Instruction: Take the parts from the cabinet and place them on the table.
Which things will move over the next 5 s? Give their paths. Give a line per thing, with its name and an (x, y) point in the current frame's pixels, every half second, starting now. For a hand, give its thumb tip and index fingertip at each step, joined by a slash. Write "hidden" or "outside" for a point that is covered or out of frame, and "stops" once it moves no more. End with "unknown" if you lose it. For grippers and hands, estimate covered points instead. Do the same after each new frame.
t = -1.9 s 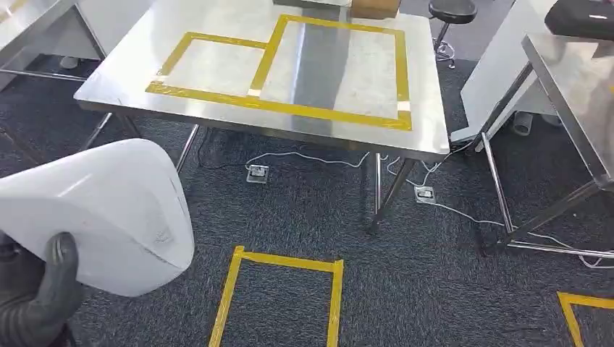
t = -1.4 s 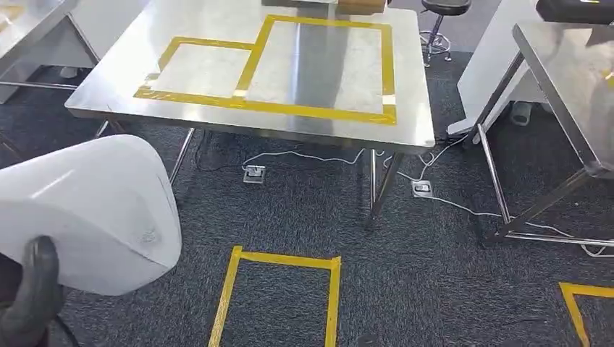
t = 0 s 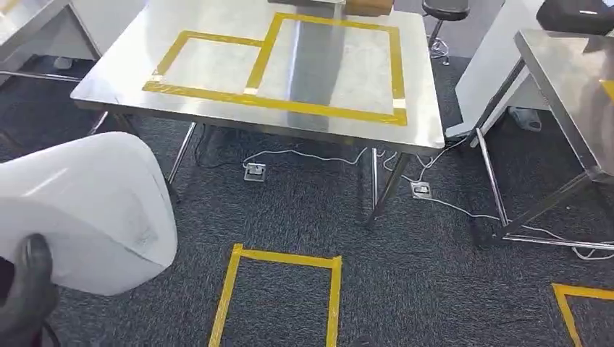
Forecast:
white curved plastic part: (86, 211) (88, 213) (85, 215) (93, 208) (94, 208) (96, 210) (87, 218) (102, 209) stops
left robot hand: (35, 239)/(47, 208) (41, 240)/(51, 210) (39, 244)/(49, 213) (53, 235)/(61, 205) (54, 236)/(63, 206) (58, 237)/(66, 207) (40, 244)/(51, 214) (65, 233)/(73, 203) (57, 236)/(66, 207) (55, 241)/(64, 210) (61, 238)/(70, 208)

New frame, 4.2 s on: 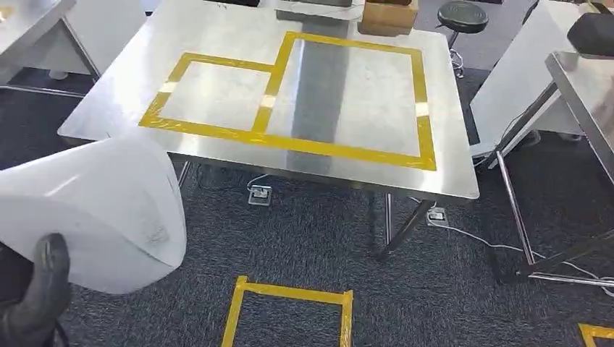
white curved plastic part: (95, 213) (96, 215) (100, 211) (99, 211) (96, 212) (98, 211) (97, 209) (102, 210) (99, 208) (78, 193) (70, 170)
left robot hand: (54, 238)/(63, 208) (57, 243)/(65, 212) (65, 235)/(72, 205) (63, 235)/(71, 205) (59, 237)/(67, 207) (61, 239)/(69, 209) (59, 235)/(67, 205) (67, 237)/(75, 207) (65, 234)/(73, 205) (67, 211)/(71, 183) (81, 182)/(76, 155)

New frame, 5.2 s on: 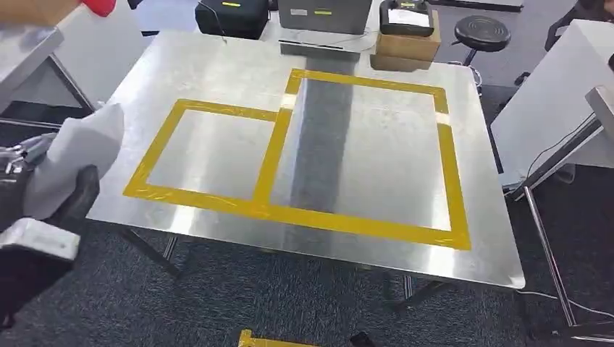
white curved plastic part: (72, 159) (82, 158) (129, 173) (161, 167) (192, 160) (183, 143) (156, 144) (138, 148) (138, 147) (137, 147) (143, 151)
left robot hand: (89, 170)/(81, 143) (132, 152)/(125, 125) (194, 173)/(197, 149) (218, 169)/(223, 146) (243, 165)/(249, 143) (231, 148)/(238, 126) (209, 149)/(214, 126) (193, 151)/(199, 129) stops

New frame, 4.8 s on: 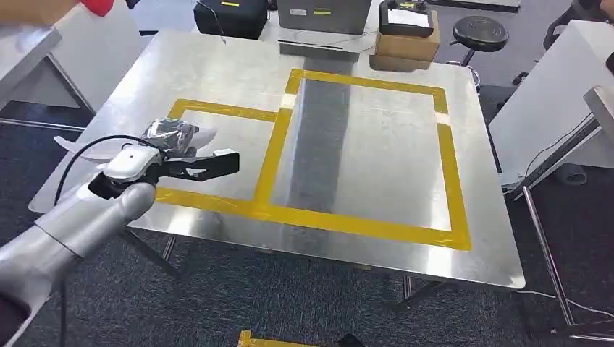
white curved plastic part: (137, 147) (151, 158) (164, 169) (174, 177) (168, 176) (163, 175) (166, 174) (171, 173) (170, 171) (190, 155) (216, 135)
left robot hand: (192, 150)/(197, 128) (188, 153)/(198, 124) (185, 155)/(199, 119) (182, 157)/(200, 115) outside outside outside outside outside outside outside

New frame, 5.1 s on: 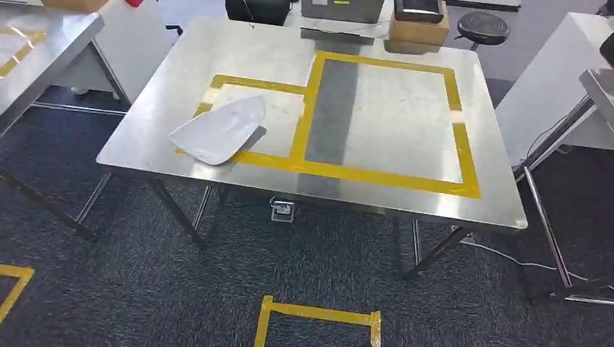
white curved plastic part: (221, 131) (249, 113) (253, 109) (257, 107) (258, 106) (254, 106) (257, 108) (221, 118) (169, 141) (114, 166) (62, 195)

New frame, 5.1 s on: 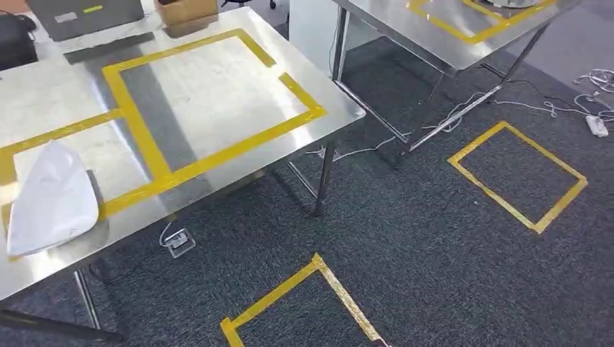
white curved plastic part: (53, 201) (8, 240) hidden hidden hidden hidden hidden hidden hidden hidden hidden

